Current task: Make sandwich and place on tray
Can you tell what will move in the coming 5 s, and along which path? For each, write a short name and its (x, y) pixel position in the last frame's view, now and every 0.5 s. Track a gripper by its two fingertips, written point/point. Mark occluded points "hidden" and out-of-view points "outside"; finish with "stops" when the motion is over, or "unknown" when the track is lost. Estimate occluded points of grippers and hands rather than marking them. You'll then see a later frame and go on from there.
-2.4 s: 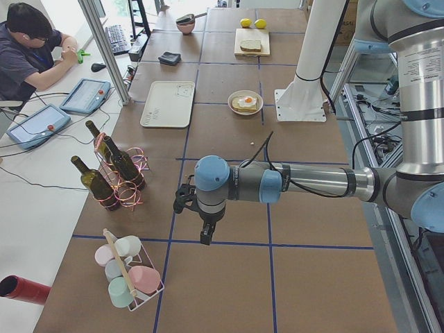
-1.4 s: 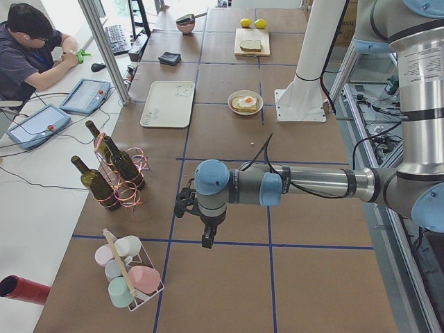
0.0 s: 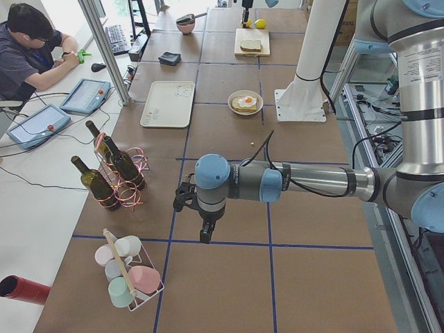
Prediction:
plain bread slice: (250, 46) (250, 46) (250, 46) (250, 46) (250, 46) (250, 46) (249, 47) (248, 55) (246, 71) (244, 87) (244, 96)
robot's right gripper: (246, 29)/(245, 26) (248, 41)/(248, 38) (250, 43)/(249, 40) (251, 44)/(250, 42) (251, 45)/(251, 43) (251, 44)/(251, 44) (252, 42)/(252, 42) (246, 44)/(246, 44) (235, 57)/(235, 57) (239, 79)/(239, 79) (245, 91)/(245, 91)

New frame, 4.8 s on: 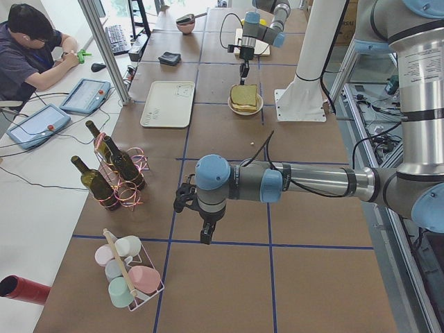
robot's left gripper: (208, 239)/(216, 215) (209, 240)/(216, 215) (209, 240)/(217, 216) (204, 228)/(213, 204) (169, 180)/(185, 162) (161, 141)/(178, 126) (199, 110)/(210, 94) (235, 107)/(238, 92) (251, 116)/(250, 105) (251, 119)/(250, 113) (250, 120)/(250, 115)
robot's right gripper: (244, 87)/(244, 87) (245, 92)/(245, 92) (244, 91)/(244, 91) (237, 78)/(235, 74) (221, 57)/(218, 50) (217, 27)/(212, 20) (230, 7)/(226, 1) (240, 5)/outside stops

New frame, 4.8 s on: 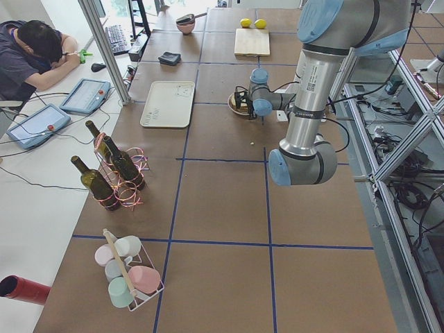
plain bread slice: (244, 99) (244, 99) (236, 94) (223, 91) (199, 92) (176, 94) (165, 95) stops
round cream plate: (246, 103) (246, 103) (237, 98) (225, 94) (201, 96) (178, 98) (168, 99) stops
bread slice with fried egg: (245, 103) (245, 103) (237, 98) (224, 95) (201, 96) (177, 98) (167, 99) stops
robot's left gripper: (251, 120)/(250, 114) (250, 117)/(250, 115) (246, 110)/(246, 110) (223, 103)/(223, 102) (187, 103)/(187, 102) (171, 106)/(171, 105) (168, 109)/(168, 107) (155, 115)/(159, 102) (155, 124)/(162, 110) (157, 163)/(169, 146) (190, 227)/(199, 205)

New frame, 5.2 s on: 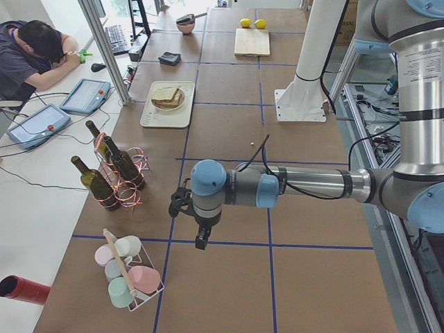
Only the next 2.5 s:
robot's left gripper: (203, 243)/(211, 219) (215, 253)/(222, 227) (213, 248)/(220, 222) stops

